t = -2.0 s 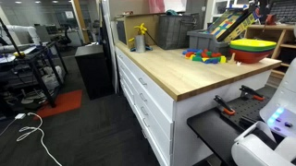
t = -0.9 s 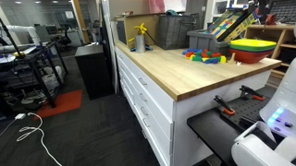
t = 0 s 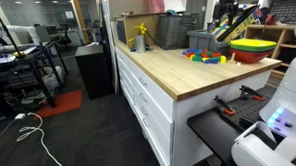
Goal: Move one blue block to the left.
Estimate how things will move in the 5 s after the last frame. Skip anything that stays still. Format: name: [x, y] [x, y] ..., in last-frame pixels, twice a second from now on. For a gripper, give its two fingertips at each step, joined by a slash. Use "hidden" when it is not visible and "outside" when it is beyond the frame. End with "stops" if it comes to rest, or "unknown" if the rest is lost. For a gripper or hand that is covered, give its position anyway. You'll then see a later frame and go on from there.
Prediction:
gripper: [229, 26]/[218, 27] [229, 32]/[216, 32] [229, 31]/[217, 31] [225, 40]/[211, 40] [224, 50]/[210, 51] [225, 55]/[212, 57] [228, 58]/[214, 60] [224, 59]/[211, 62] [220, 61]/[208, 64] [215, 62]/[210, 63] [216, 62]/[212, 63]

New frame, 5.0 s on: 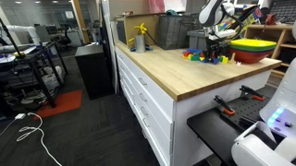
dark blue block: [215, 60] [216, 56] [205, 52] [190, 51] [175, 52] [162, 55] [155, 59] stops
gripper: [216, 62]/[212, 63] [217, 58]/[213, 59] [206, 54]/[202, 54] [191, 52]/[187, 53] [175, 53]/[171, 54] [163, 57]/[159, 57] [156, 61]/[152, 61] [156, 62]/[152, 62] [159, 61]/[151, 62] [161, 55]/[150, 56] [171, 47]/[160, 49]

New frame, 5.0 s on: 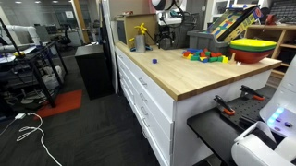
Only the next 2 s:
gripper: [171, 47]/[160, 49] [184, 46]/[172, 47] [199, 45]/[187, 46] [213, 42]/[201, 43] [223, 39]/[211, 40]

